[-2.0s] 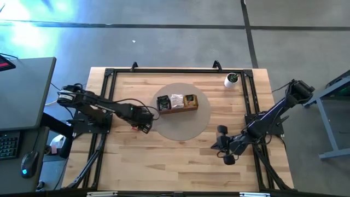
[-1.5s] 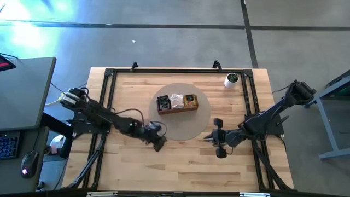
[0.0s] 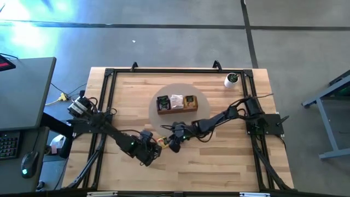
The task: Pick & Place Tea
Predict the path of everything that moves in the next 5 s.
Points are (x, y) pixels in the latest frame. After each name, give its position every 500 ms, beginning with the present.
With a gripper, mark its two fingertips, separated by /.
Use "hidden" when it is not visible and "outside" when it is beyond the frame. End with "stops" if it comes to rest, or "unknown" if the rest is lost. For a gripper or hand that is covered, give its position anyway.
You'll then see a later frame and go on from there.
yellow and red tea packet: (162, 143) (163, 143) hidden hidden (164, 146) (165, 146) (166, 147) (169, 150) (171, 152) (174, 153) (175, 154)
robot's left gripper: (154, 143)/(158, 145) (160, 139)/(164, 141) (161, 140)/(165, 142) (164, 142)/(168, 145) (151, 140)/(155, 143) (157, 143)/(161, 145) (164, 148)/(167, 150) (165, 150)/(168, 152) (169, 154)/(173, 156) stops
robot's right gripper: (168, 143)/(170, 139) (167, 144)/(169, 141) (169, 148)/(171, 144) (176, 152)/(178, 149) (174, 155)/(176, 152) (172, 154)/(175, 152) (170, 150)/(173, 148) (174, 156)/(176, 153) (179, 157)/(182, 155) (185, 158)/(187, 156) (183, 158)/(186, 156)

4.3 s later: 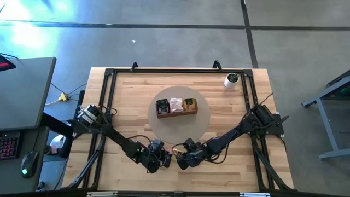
yellow and red tea packet: (174, 153) (174, 154) (175, 154) (177, 154) (179, 154) (180, 154) (182, 153) hidden hidden hidden hidden
robot's left gripper: (169, 154)/(172, 156) (170, 154)/(173, 157) (174, 156)/(177, 158) (174, 155)/(177, 157) (175, 155)/(178, 158) (177, 155)/(179, 156) (180, 153)/(181, 154) (191, 116)/(192, 117) (185, 100)/(185, 101) (187, 101)/(188, 103) (186, 99)/(188, 104)
robot's right gripper: (182, 158)/(184, 156) (183, 159)/(185, 157) (183, 157)/(185, 155) (183, 157)/(185, 155) (183, 157)/(185, 155) (185, 161)/(187, 159) (192, 160)/(194, 157) (223, 132)/(226, 129) (225, 132)/(227, 129) (224, 135)/(226, 132) (223, 135)/(225, 133)

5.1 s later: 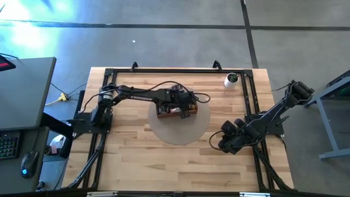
robot's left gripper: (186, 97)/(188, 103) (188, 101)/(190, 106) (164, 122)/(167, 126) (161, 133)/(164, 136) (161, 132)/(164, 136) (154, 123)/(157, 127) (140, 115)/(142, 117) (140, 116)/(141, 119) stops
robot's right gripper: (222, 136)/(224, 133) (213, 127)/(215, 124) (195, 112)/(195, 111) (189, 105)/(189, 104) (189, 104)/(189, 104) (211, 110)/(211, 110) (222, 112)/(222, 112) (229, 112)/(229, 112) (230, 121)/(229, 121) (225, 126)/(225, 126) (221, 126)/(221, 126)

